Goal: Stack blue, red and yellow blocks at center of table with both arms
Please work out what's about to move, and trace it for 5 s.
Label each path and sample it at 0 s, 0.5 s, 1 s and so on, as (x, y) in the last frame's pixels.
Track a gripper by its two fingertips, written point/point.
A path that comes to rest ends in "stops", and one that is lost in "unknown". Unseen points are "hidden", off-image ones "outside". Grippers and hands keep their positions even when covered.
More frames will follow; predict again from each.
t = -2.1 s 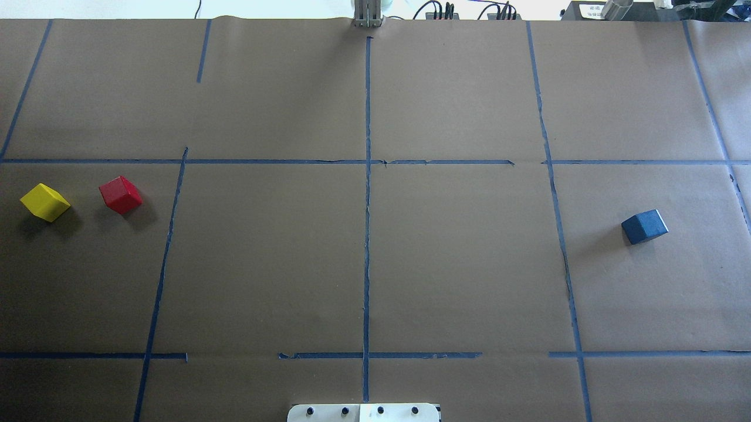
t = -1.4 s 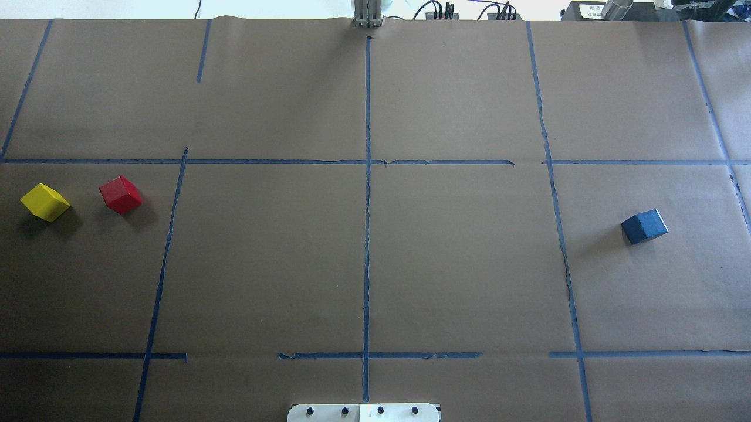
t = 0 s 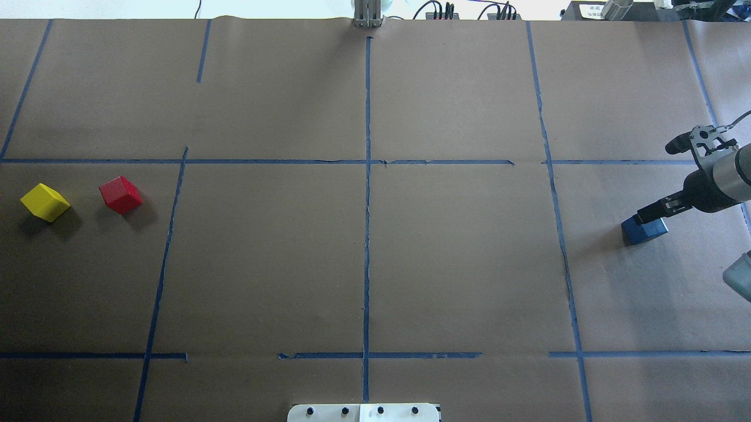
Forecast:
blue block: (644, 226) (644, 226) (643, 226) (606, 205) (495, 198) (429, 208) (369, 220) (359, 223) stops
robot's right gripper: (633, 222)/(668, 210) (628, 233)/(663, 220) (628, 237)/(652, 227) (592, 215)/(612, 209) (485, 202)/(508, 199) (387, 219)/(412, 220) (349, 224)/(374, 228) (343, 225)/(377, 229) (338, 208)/(382, 213) (407, 165)/(454, 164) (564, 122)/(607, 110)

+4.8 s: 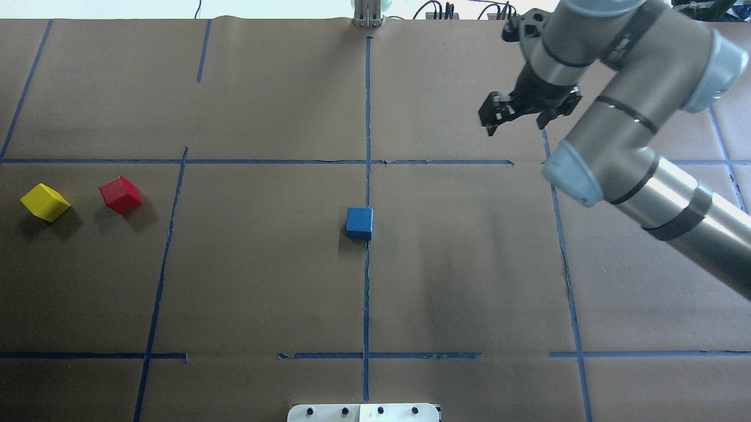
red block: (121, 195) (121, 195) (121, 195) (121, 195) (121, 195) (121, 195) (121, 195) (122, 195) (122, 195) (124, 193) (139, 182)
robot's left gripper: outside outside outside outside/(12, 171) (70, 179)/(89, 211) (93, 190)/(110, 222) (103, 185)/(120, 217) (103, 185)/(120, 217) (107, 183)/(124, 213) (111, 189)/(124, 211) (120, 187)/(137, 199)
robot's right gripper: (493, 135)/(538, 128) (667, 128)/(706, 108) outside outside stops

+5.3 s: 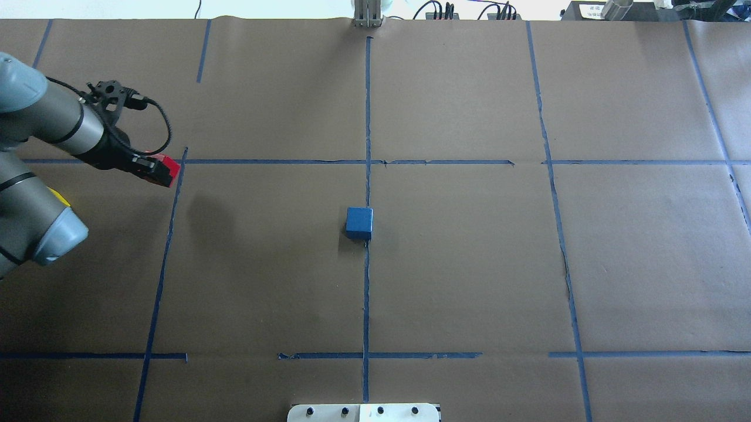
red block: (160, 170) (243, 170) (313, 182) (351, 194) (366, 203) (359, 208) stops
robot's left gripper: (149, 177)/(170, 184) (232, 174)/(258, 178) (306, 193)/(334, 194) (350, 200)/(378, 200) (354, 212)/(381, 213) (345, 216)/(372, 217) (345, 222)/(372, 223) (340, 218)/(382, 219) (287, 176)/(334, 184) (136, 143)/(173, 165) (30, 162)/(59, 189)

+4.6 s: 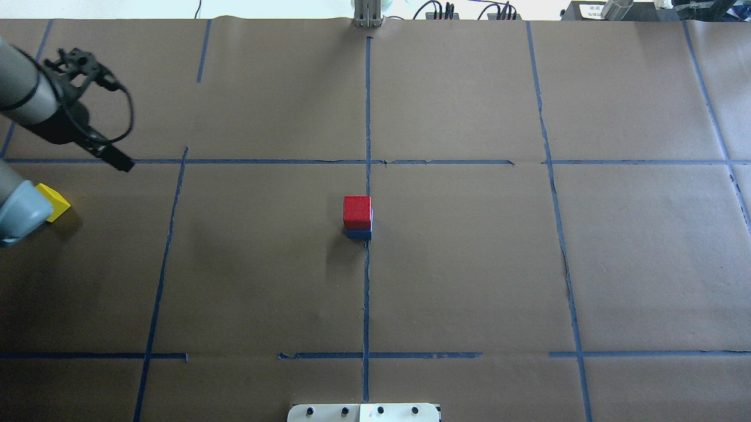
yellow block: (46, 202) (46, 202) (46, 202) (47, 203) (48, 205) (77, 194) (146, 194) (250, 204) (343, 212) (356, 212) (356, 208)
robot's left gripper: (101, 144)/(135, 168) (21, 168)/(50, 194) (9, 182)/(40, 204) (15, 187)/(47, 207) (33, 200)/(61, 221) (64, 199)/(81, 211) (137, 182)/(160, 188) (249, 200)/(277, 201) (330, 214)/(358, 213) (343, 215)/(371, 215) (342, 210)/(370, 209)

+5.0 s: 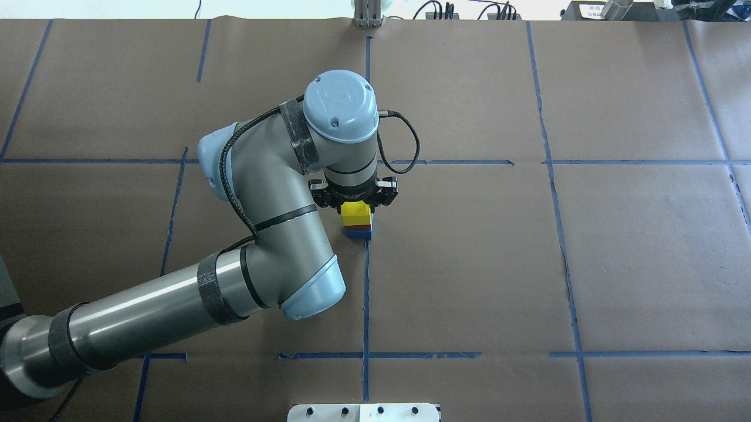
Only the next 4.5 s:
robot's left gripper: (343, 211)/(371, 210) (342, 205)/(370, 204) (344, 203)/(372, 202) (339, 199)/(377, 200) (316, 164)/(366, 166) (182, 128)/(228, 140) outside/(10, 148) outside outside outside

